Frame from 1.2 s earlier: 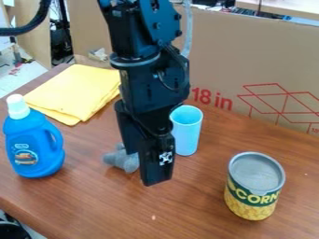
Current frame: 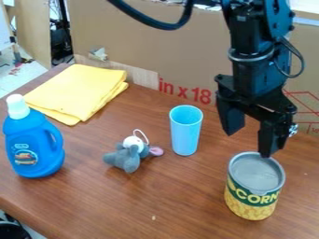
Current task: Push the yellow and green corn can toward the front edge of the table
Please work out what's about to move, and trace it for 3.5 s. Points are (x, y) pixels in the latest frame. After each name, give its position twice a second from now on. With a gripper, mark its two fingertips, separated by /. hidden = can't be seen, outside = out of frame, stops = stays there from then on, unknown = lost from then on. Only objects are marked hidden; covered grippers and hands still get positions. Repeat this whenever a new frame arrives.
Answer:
yellow and green corn can: (254, 186) (254, 186) (254, 186) (254, 189) (252, 207) (247, 224) (239, 230) (232, 236)
black robot gripper: (230, 135)/(266, 157) (241, 139)/(280, 158) (253, 143)/(295, 160) (249, 155)/(291, 173) (245, 178)/(288, 200) (241, 194)/(287, 217) (237, 199)/(284, 220) (233, 203)/(281, 223)

